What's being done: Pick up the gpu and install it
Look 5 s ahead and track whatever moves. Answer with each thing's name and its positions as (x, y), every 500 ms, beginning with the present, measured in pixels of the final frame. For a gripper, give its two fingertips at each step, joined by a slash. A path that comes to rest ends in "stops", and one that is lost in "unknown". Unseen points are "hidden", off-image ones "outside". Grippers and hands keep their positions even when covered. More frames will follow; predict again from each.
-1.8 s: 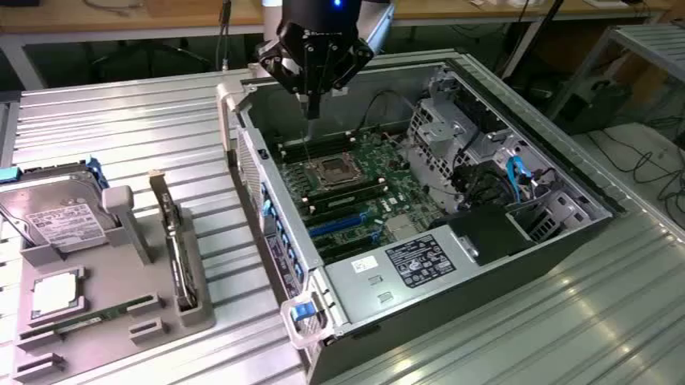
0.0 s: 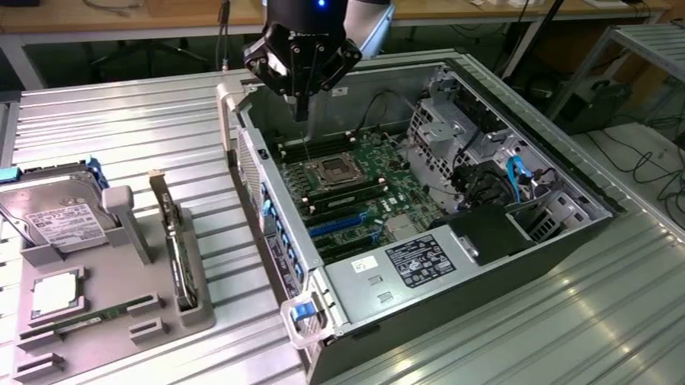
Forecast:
gripper: (300, 117)/(300, 117) (290, 118)/(289, 119) (279, 120)/(279, 120) (277, 121)/(276, 121) (274, 121)/(273, 121) (270, 122)/(269, 122) (262, 123)/(262, 124) (258, 124)/(257, 124) (253, 125)/(253, 125) (248, 127)/(247, 127) (243, 127)/(243, 128)

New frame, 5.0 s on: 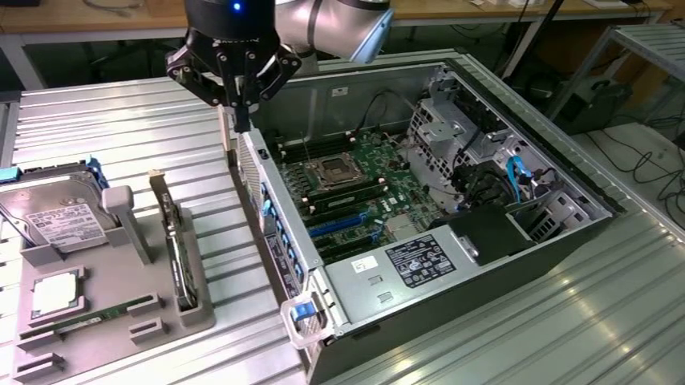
gripper: (243, 127)/(243, 128) (239, 128)/(239, 128) (235, 129)/(235, 129) (232, 130)/(231, 130) (227, 131)/(226, 131) (223, 132)/(222, 132) (219, 133)/(218, 133) (213, 134)/(212, 134) (208, 135)/(208, 135) (204, 136)/(203, 137) (198, 138)/(197, 138)

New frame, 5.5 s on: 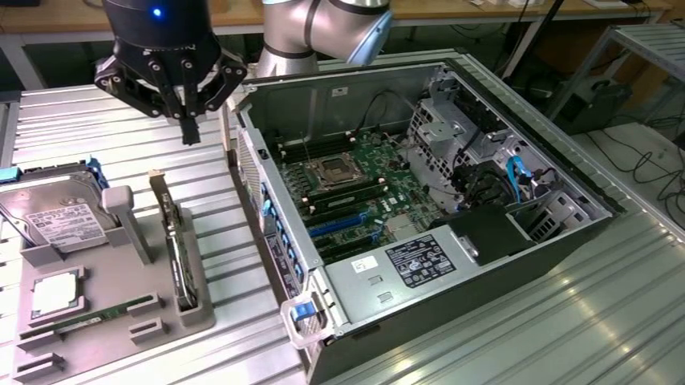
gripper: (193, 139)/(192, 139) (187, 140)/(186, 140) (182, 141)/(181, 141) (176, 143)/(176, 143) (170, 144)/(169, 144) (165, 145)/(164, 145) (159, 148)/(158, 148) (151, 154)/(151, 154) (145, 157)/(144, 157) stops

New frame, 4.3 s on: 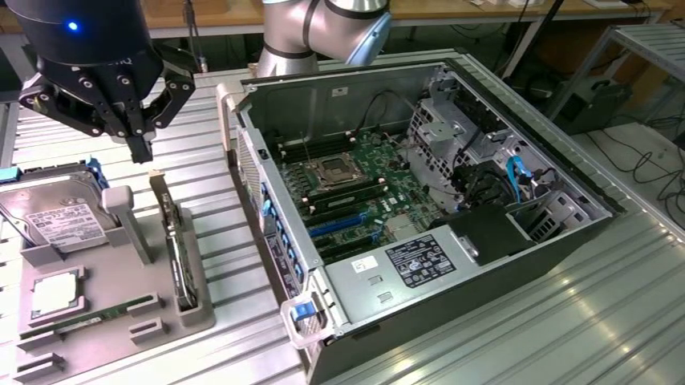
gripper: (145, 157)/(144, 157) (145, 157)/(144, 157) (145, 157)/(144, 157) (154, 155)/(134, 158) (166, 152)/(120, 159) (175, 148)/(109, 158) (176, 148)/(108, 158) (176, 150)/(109, 161) (177, 155)/(111, 165) (178, 159)/(113, 169) (179, 160)/(114, 171)

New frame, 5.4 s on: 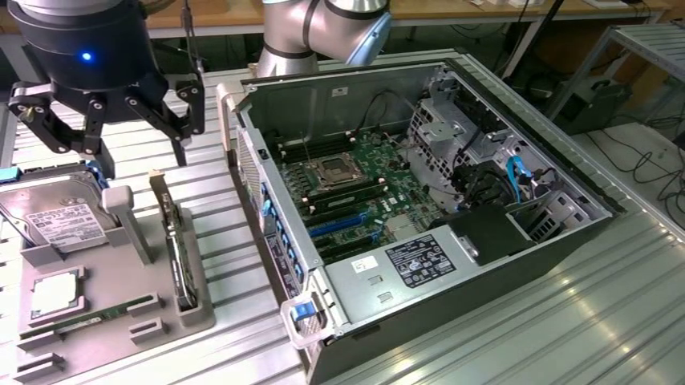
gripper: (179, 162)/(114, 172) (181, 170)/(117, 181) (181, 177)/(117, 190) (183, 185)/(119, 197) (184, 189)/(121, 202) (185, 193)/(123, 206) (186, 198)/(125, 211) (187, 205)/(127, 218) (189, 210)/(129, 224) (190, 216)/(132, 230) (192, 221)/(134, 235)

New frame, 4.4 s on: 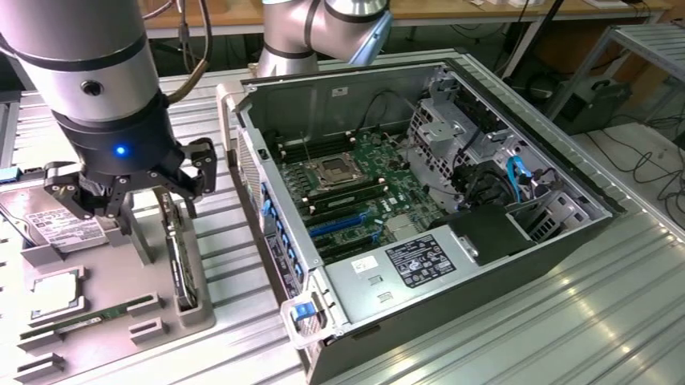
gripper: (190, 215)/(131, 229) (192, 220)/(134, 235) (193, 225)/(136, 239) (193, 228)/(137, 242) (195, 233)/(140, 247) (196, 237)/(142, 251) (197, 241)/(144, 256) (198, 245)/(145, 260) (199, 249)/(147, 263) stops

